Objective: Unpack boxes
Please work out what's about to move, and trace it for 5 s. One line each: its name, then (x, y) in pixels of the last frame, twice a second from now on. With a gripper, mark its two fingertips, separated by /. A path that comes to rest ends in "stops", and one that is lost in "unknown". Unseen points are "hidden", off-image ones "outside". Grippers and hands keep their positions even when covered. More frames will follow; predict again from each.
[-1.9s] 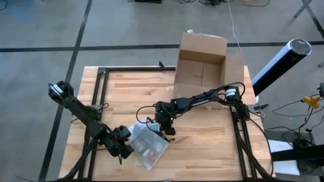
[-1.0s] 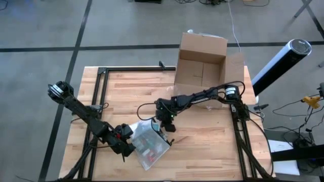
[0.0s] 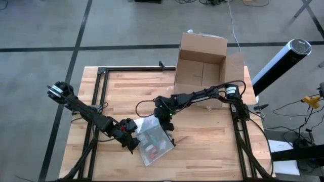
robot's left gripper: (134, 132)/(140, 141) (134, 132)/(139, 141) (134, 132)/(139, 141) (134, 132)/(139, 142) (134, 132)/(139, 141) (134, 131)/(139, 141) (129, 129)/(134, 139) (136, 131)/(140, 141) (150, 136)/(153, 149) (151, 139)/(151, 152) (157, 144)/(157, 157)
robot's right gripper: (158, 126)/(158, 126) (165, 126)/(165, 126) (172, 134)/(172, 134) (164, 135)/(164, 135) (161, 138)/(161, 138) (162, 135)/(162, 135) (163, 131)/(163, 131) (171, 127)/(171, 127) (181, 133)/(181, 133) (181, 142)/(180, 140) (179, 145)/(176, 139)

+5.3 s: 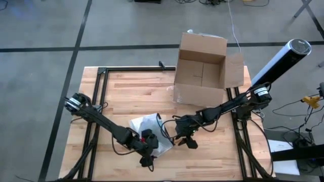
robot's left gripper: (156, 145)/(157, 158) (150, 141)/(151, 154) (148, 140)/(150, 153) (149, 141)/(150, 153) (150, 141)/(151, 153) (152, 142)/(154, 154) (153, 142)/(155, 155) (156, 143)/(157, 156) (156, 145)/(159, 157) (155, 147)/(157, 151) (156, 151)/(156, 151)
robot's right gripper: (178, 145)/(176, 141) (178, 145)/(176, 140) (173, 144)/(171, 139) (170, 150)/(168, 147) (170, 151)/(169, 147) (168, 150)/(167, 146) (168, 152)/(167, 150) (167, 152)/(167, 152) (162, 149)/(162, 149) stops

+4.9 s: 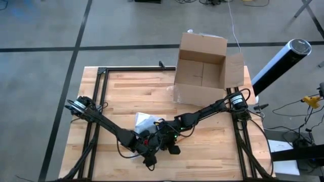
robot's left gripper: (156, 150)/(156, 150) (158, 152)/(158, 152) (157, 151)/(157, 151) (161, 145)/(163, 153) (159, 146)/(162, 155) (160, 146)/(162, 150) (161, 147)/(161, 147) (160, 144)/(160, 144) (159, 148)/(159, 148) (159, 140)/(163, 148) (164, 142)/(164, 144)

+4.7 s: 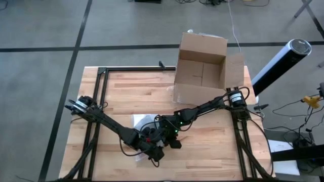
clear mesh zipper pouch: (147, 136) (147, 136) (147, 136) (146, 136) (146, 136) (145, 135) (144, 134) (143, 132) (145, 132) (146, 132) (144, 130)
robot's left gripper: (160, 139)/(164, 146) (165, 144)/(165, 144) (163, 138)/(166, 144) (162, 139)/(163, 141) (162, 143)/(162, 143) (158, 144)/(158, 144) (157, 144)/(159, 148) (154, 137)/(161, 145) (158, 138)/(159, 140) (158, 143)/(158, 143) (153, 140)/(153, 140)
robot's right gripper: (165, 146)/(165, 146) (165, 147)/(165, 147) (165, 146)/(165, 146) (165, 145)/(165, 145) (163, 142)/(163, 142) (162, 137)/(162, 137) stops

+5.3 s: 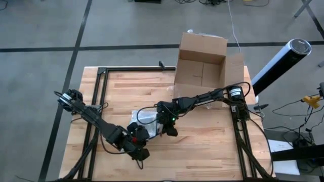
clear mesh zipper pouch: (143, 128) (142, 128) (140, 129) (139, 129) (137, 129) (136, 130) (134, 136) (133, 141) stops
robot's left gripper: (148, 141)/(148, 141) (144, 141)/(144, 141) (137, 140)/(137, 140) (139, 139)/(139, 139) (139, 140)/(139, 140) (139, 140)/(139, 140) (139, 139)/(139, 139) (138, 138)/(138, 138) (134, 134)/(134, 134) (128, 143)/(128, 143) (125, 153)/(125, 153)
robot's right gripper: (162, 134)/(162, 134) (165, 130)/(165, 130) (165, 127)/(165, 127) (153, 127)/(153, 127) (155, 125)/(155, 125) (151, 120)/(151, 120) (141, 127)/(141, 127) (143, 126)/(143, 126) (146, 118)/(146, 118) (148, 120)/(148, 120) (149, 126)/(149, 126)

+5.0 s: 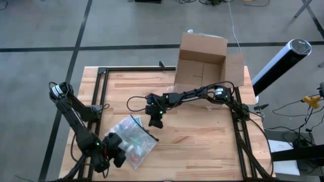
clear mesh zipper pouch: (133, 142) (133, 142) (132, 141) (132, 139) (134, 137) (134, 136) (137, 136) (140, 134) (141, 133) (142, 133) (144, 133)
robot's left gripper: (125, 153)/(125, 153) (122, 151)/(122, 151) (117, 141)/(117, 141) (117, 137)/(117, 137) (120, 133)/(120, 133) (121, 131)/(121, 131) (122, 130)/(122, 130) (132, 127)/(132, 127) stops
robot's right gripper: (149, 126)/(149, 126) (147, 126)/(147, 126) (148, 129)/(148, 129) (149, 138)/(149, 138) (148, 144)/(148, 144) (151, 137)/(151, 137) (150, 135)/(150, 135) (147, 134)/(147, 134) (150, 135)/(150, 135) (155, 128)/(155, 128) (156, 123)/(156, 123)

